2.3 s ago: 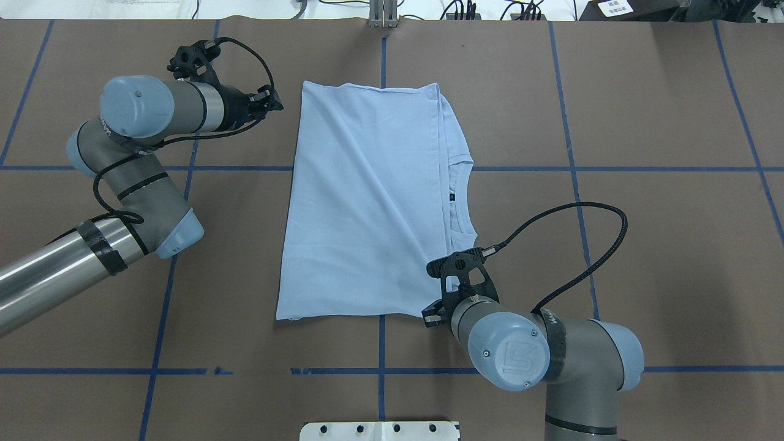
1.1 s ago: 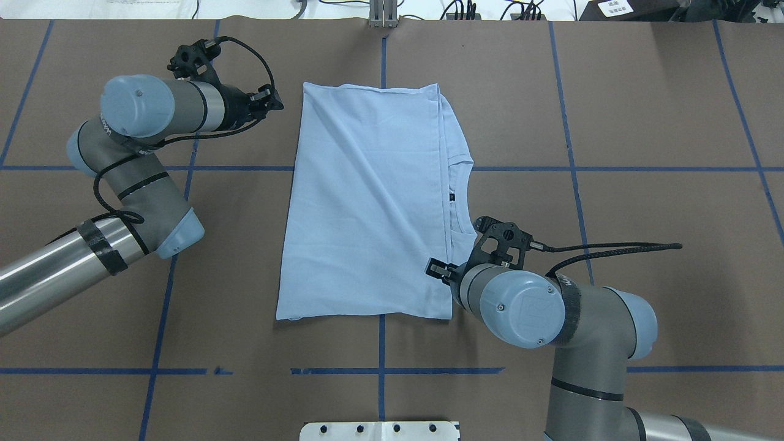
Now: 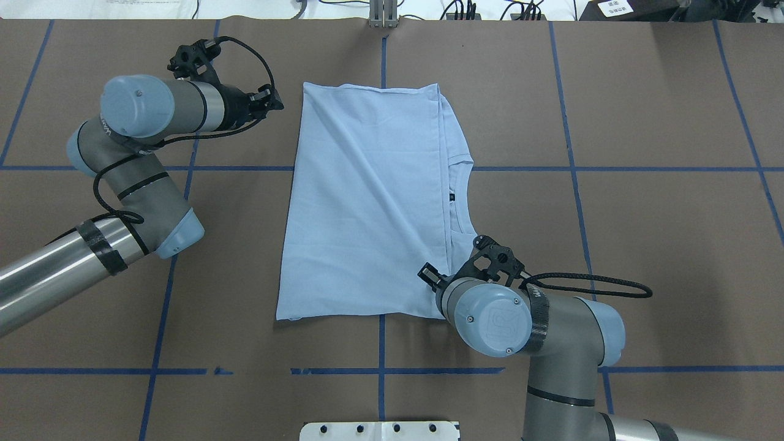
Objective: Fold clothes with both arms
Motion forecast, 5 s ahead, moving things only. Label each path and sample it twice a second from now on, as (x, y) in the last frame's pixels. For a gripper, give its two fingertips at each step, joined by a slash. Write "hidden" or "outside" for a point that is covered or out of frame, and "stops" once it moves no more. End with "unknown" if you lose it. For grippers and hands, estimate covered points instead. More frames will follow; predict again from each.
light blue T-shirt: (372, 202) (372, 202) (372, 202) (375, 205) (376, 207) (376, 207) (376, 207) (376, 207) (377, 208) (379, 233) (376, 252)
robot's left gripper: (264, 113)/(281, 104) (263, 114)/(280, 106) (263, 114)/(280, 105) (267, 130)/(283, 119) (265, 227)/(281, 214) (276, 297)/(293, 283) (283, 317)/(298, 305) (285, 325)/(300, 314) (294, 320)/(295, 320) (302, 332)/(303, 331) (304, 342)/(305, 342)
robot's right gripper: (432, 279)/(457, 298) (446, 289)/(448, 291) (445, 287)/(446, 289) (450, 288)/(451, 289) (453, 289)/(455, 291) (452, 290)/(453, 291) (452, 290)/(454, 292) (453, 290)/(454, 292) (453, 290)/(454, 292) (456, 307)/(458, 308) (462, 307)/(464, 308)

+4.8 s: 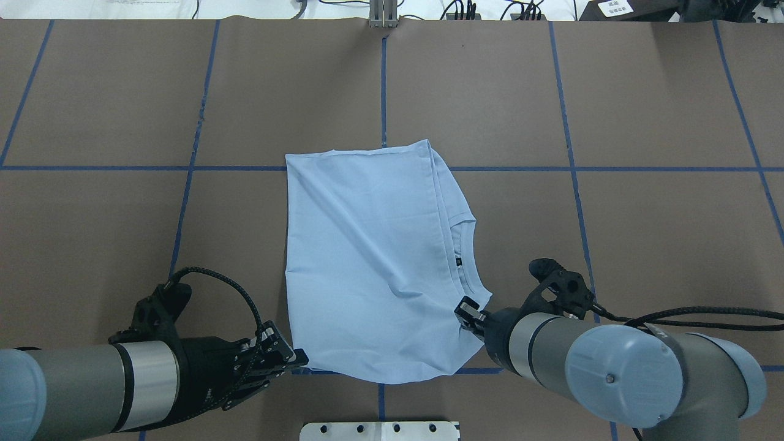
light blue T-shirt: (379, 262) (374, 238) (377, 223) (375, 220) (365, 207) (359, 200) stops
robot's left gripper: (307, 353)/(307, 352) (292, 288)/(292, 288) (295, 229)/(295, 228) (289, 188)/(290, 187) (257, 127)/(265, 123) (243, 116)/(275, 97) (187, 116)/(224, 111) (37, 76)/(79, 86) outside outside outside
robot's right gripper: (465, 320)/(467, 321) (445, 250)/(447, 252) (438, 191)/(440, 193) (431, 171)/(433, 172) (418, 118)/(434, 133) (425, 100)/(457, 128) (499, 119)/(537, 133) (659, 100)/(701, 99) outside outside outside

